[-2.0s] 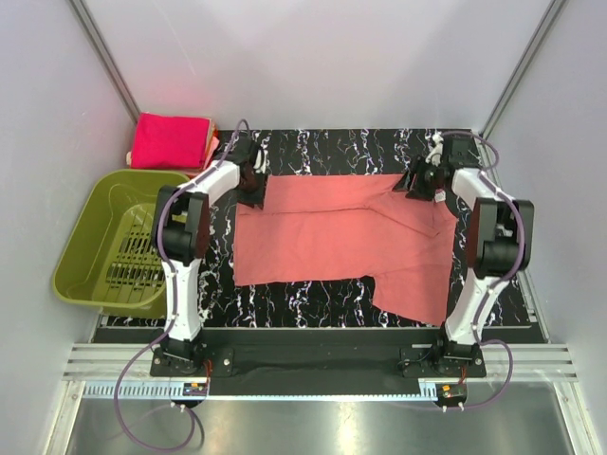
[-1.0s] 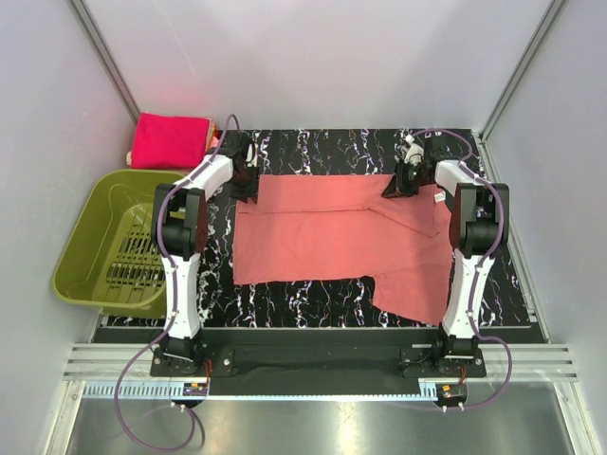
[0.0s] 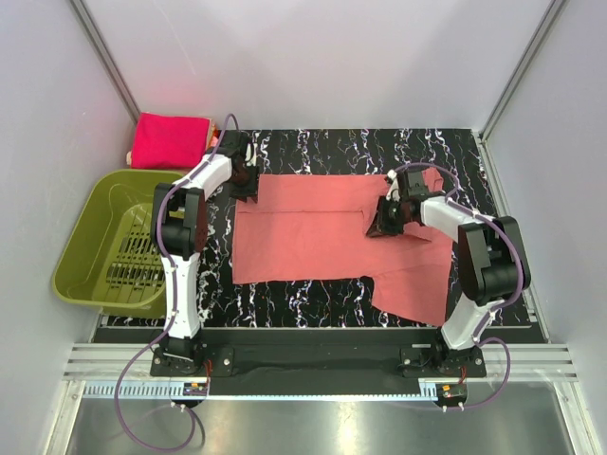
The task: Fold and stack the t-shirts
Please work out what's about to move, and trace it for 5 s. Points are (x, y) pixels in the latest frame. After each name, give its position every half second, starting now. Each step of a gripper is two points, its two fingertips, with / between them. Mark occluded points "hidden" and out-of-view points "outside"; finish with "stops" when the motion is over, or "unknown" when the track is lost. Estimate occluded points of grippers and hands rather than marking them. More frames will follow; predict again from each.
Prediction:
robot's left gripper: (246, 201)/(256, 201) (246, 201)/(256, 201) (247, 184)/(258, 183) (243, 188)/(254, 187) (243, 188)/(254, 187) (242, 187)/(253, 185) (243, 185)/(255, 183) (252, 161)/(266, 157) (348, 217)/(359, 217) (355, 225)/(365, 224) (356, 228)/(366, 227)
robot's right gripper: (368, 235)/(370, 235) (406, 189)/(414, 193) (425, 177)/(432, 181) (432, 172)/(438, 175) (433, 178)/(433, 178) (436, 182)/(436, 182) (442, 182)/(442, 183) (457, 165)/(462, 174) (429, 236)/(434, 243) stops

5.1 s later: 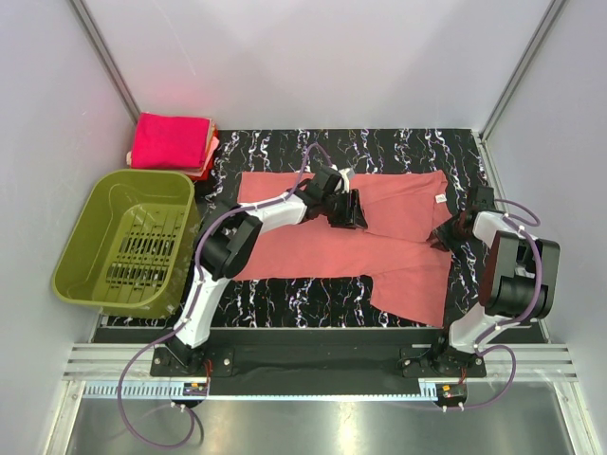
robot's left gripper: (356, 228)/(367, 227) (359, 229)/(368, 227) (365, 228)/(369, 227) (369, 227)/(369, 227) (367, 230)/(367, 230) (360, 231)/(360, 231) (353, 235)/(359, 234) (319, 186)/(325, 184) (294, 186)/(300, 183) stops
robot's right gripper: (429, 240)/(432, 245) (430, 239)/(430, 239) (428, 240)/(428, 240) (423, 240)/(423, 240) (430, 240)/(430, 240) (428, 252)/(428, 252) (426, 253)/(430, 262) (437, 199)/(447, 208) (441, 188)/(447, 193) (443, 184)/(448, 188) (450, 185)/(450, 185)

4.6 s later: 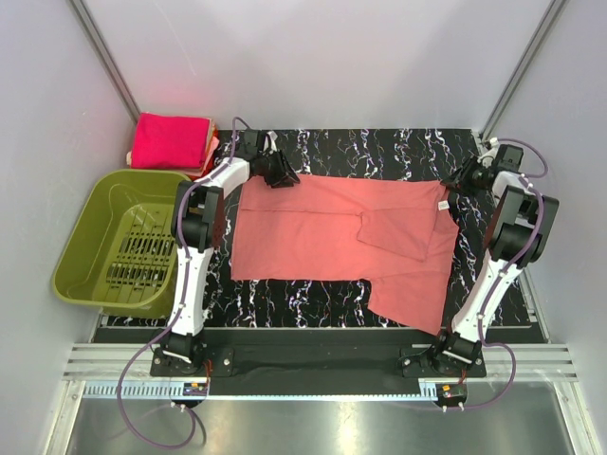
salmon pink t-shirt: (352, 240) (352, 238) (354, 234) (358, 219) (358, 219) (358, 219) (358, 219) (358, 219) stops
robot's left gripper: (292, 184)/(298, 181) (292, 184)/(297, 180) (294, 178)/(299, 174) (295, 167)/(301, 163) (284, 160)/(292, 156) (265, 237)/(277, 238) (289, 248)/(301, 252) (300, 262)/(312, 267) (291, 255)/(305, 260) (260, 247)/(271, 254) (251, 244)/(261, 252)
robot's right gripper: (442, 183)/(447, 187) (451, 188)/(451, 188) (449, 186)/(449, 186) (448, 166)/(451, 170) (461, 163)/(467, 173) (452, 244)/(457, 255) (440, 290)/(445, 302) (444, 292)/(449, 303) (450, 289)/(450, 289) (465, 268)/(465, 268) (463, 263)/(463, 263)

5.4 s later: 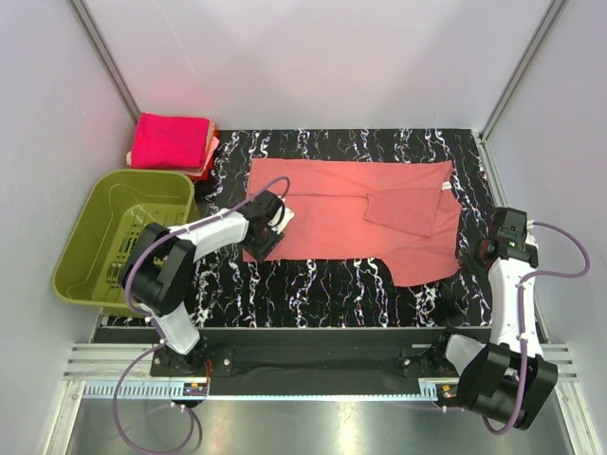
salmon pink t-shirt: (358, 214) (358, 215) (358, 218) (356, 212) (354, 207) (353, 204) (353, 203) (352, 202) (351, 201) stops
robot's left gripper: (250, 250)/(259, 259) (258, 260)/(258, 260) (255, 262)/(255, 262) (260, 233)/(260, 233) (265, 209)/(265, 209) (259, 211)/(259, 211) (259, 205)/(259, 205) (255, 210)/(255, 210) (255, 206)/(255, 206) (254, 206)/(254, 206) (242, 200)/(251, 203)
robot's right gripper: (462, 263)/(462, 263) (464, 263)/(464, 263) (470, 263)/(470, 263) (468, 242)/(468, 242) (464, 206)/(464, 206) (454, 195)/(454, 195) (455, 187)/(455, 187) (446, 184)/(446, 184) (444, 176)/(444, 176) (441, 177)/(441, 177) (435, 172)/(439, 175)

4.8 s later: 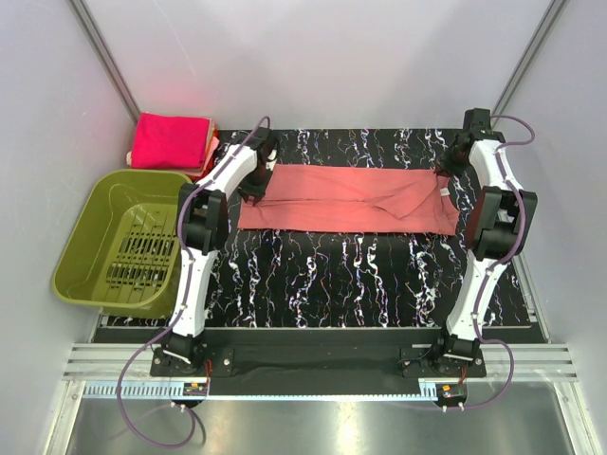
salmon pink t-shirt: (348, 199) (348, 199) (347, 199) (342, 202) (341, 208) (342, 210) stops
robot's left gripper: (247, 202)/(253, 204) (253, 191)/(264, 193) (266, 202)/(277, 203) (245, 222)/(256, 223) (241, 232)/(253, 234) (261, 213)/(273, 214) (245, 222)/(256, 222) (238, 213)/(250, 213) (238, 193)/(253, 195) (240, 198)/(254, 200) (240, 199)/(255, 201)
robot's right gripper: (436, 173)/(437, 174) (436, 183)/(439, 186) (431, 215)/(433, 216) (440, 228)/(441, 228) (445, 229)/(446, 230) (450, 223)/(454, 226) (415, 222)/(420, 228) (402, 225)/(407, 232) (398, 223)/(399, 226) (396, 202)/(396, 202) (378, 188)/(378, 188)

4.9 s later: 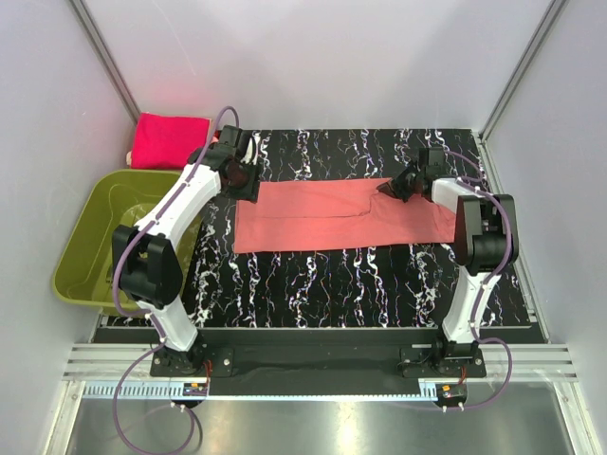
salmon pink t-shirt: (344, 212) (344, 212) (344, 212) (339, 206) (334, 202) (334, 202) (334, 202) (334, 202) (340, 220) (341, 233) (340, 235)
robot's left gripper: (240, 198)/(255, 201) (246, 203)/(261, 205) (263, 236)/(277, 238) (270, 256)/(284, 258) (302, 240)/(317, 243) (283, 275)/(291, 276) (317, 300)/(325, 302) (281, 256)/(281, 256) (291, 281)/(291, 281) (325, 311)/(328, 312) (328, 314)/(330, 315)
robot's right gripper: (379, 189)/(379, 189) (374, 185)/(378, 190) (397, 211)/(400, 214) (406, 202)/(409, 204) (394, 177)/(397, 179) (409, 157)/(413, 160) (415, 188)/(418, 192) (413, 187)/(416, 190) (414, 198)/(417, 202) (421, 185)/(428, 195) (422, 174)/(427, 182)

